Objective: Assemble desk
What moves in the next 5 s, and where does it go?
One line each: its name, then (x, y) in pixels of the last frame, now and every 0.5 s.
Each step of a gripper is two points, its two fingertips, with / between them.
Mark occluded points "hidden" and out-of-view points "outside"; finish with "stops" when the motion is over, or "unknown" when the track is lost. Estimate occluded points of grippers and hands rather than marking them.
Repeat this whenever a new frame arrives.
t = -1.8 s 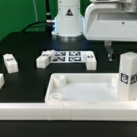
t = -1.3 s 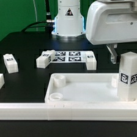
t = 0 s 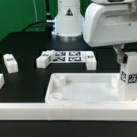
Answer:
white desk leg: (130, 77) (129, 77) (129, 77) (129, 77) (129, 77) (129, 77) (129, 77) (128, 77) (130, 77) (127, 77) (113, 76)
white desk top: (94, 91) (94, 91) (94, 91) (94, 91) (94, 91) (94, 91) (94, 91) (93, 91) (94, 91) (92, 89) (83, 84)
gripper: (125, 62)/outside (124, 62)/outside (125, 61)/outside (117, 59)/outside (117, 61)/outside (118, 63)/outside (121, 65)/(136, 58) (125, 63)/(133, 60) (124, 62)/(136, 61) (122, 61)/(136, 62) (110, 59)/(123, 62)

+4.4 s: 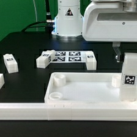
white desk leg: (130, 77) (115, 76) (119, 73) (122, 72) stops
white desk top: (94, 90) (85, 85) (84, 86) (85, 88) stops
gripper: (124, 61)/outside (111, 59)/(125, 62) (104, 57)/(132, 64) (99, 41)/(129, 44) (95, 43)/(123, 45) (85, 40)/(112, 41) (82, 46)/(107, 47) (75, 59)/(97, 60) (75, 59)/(96, 60) (74, 58)/(96, 58) (74, 58)/(95, 58)

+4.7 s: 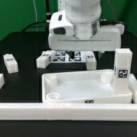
white desk leg: (91, 60) (91, 60) hidden hidden hidden (83, 48) (81, 47) (80, 42) (78, 36) (77, 30) (70, 39)
gripper: (74, 58)/(95, 58) (76, 58)/(97, 58) (77, 61)/(96, 61) (79, 65)/(94, 65) (82, 65)/(91, 65) (78, 56)/(87, 56) (75, 50)/(85, 50) (73, 45)/(84, 44) (72, 43)/(83, 42) (66, 11)/(79, 10) (61, 17)/(74, 17)

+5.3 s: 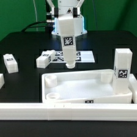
white desk leg: (68, 40) (60, 44) (55, 49) (48, 58) (49, 60) (52, 66) (53, 69) (53, 71) (52, 72) stops
gripper: (59, 17)/(72, 17) (51, 20)/(65, 20) (46, 24)/(61, 25) (40, 32)/(55, 33) (41, 34)/(56, 35) (44, 42)/(58, 44) (45, 45)/(59, 46) (45, 48)/(59, 49) (45, 50)/(59, 51) (39, 49)/(64, 52) (35, 48)/(66, 51)

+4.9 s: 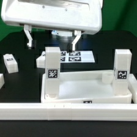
white desk leg: (122, 72) (122, 72) (122, 72) (122, 72) (122, 72) (122, 72) (123, 72) (124, 71) stops
gripper: (35, 49)/(67, 52) (32, 38)/(64, 41) (40, 49)/(70, 50) (42, 55)/(73, 53) (36, 56)/(65, 55) (45, 56)/(59, 55) (46, 55)/(59, 56) (51, 55)/(60, 58) (48, 55)/(66, 59) (45, 57)/(75, 58) (42, 59)/(73, 56)

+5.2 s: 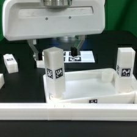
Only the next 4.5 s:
white desk leg: (125, 70) (125, 70) (126, 71) (127, 73) (126, 72) (126, 72) (126, 72) (126, 72) (126, 72) (123, 72)
gripper: (42, 60)/(71, 56) (44, 60)/(65, 56) (48, 58)/(62, 57) (48, 58)/(61, 58) (48, 58)/(58, 60) (45, 57)/(62, 62) (43, 58)/(72, 61) (41, 60)/(72, 58) (41, 62)/(68, 58) (48, 61)/(62, 59)

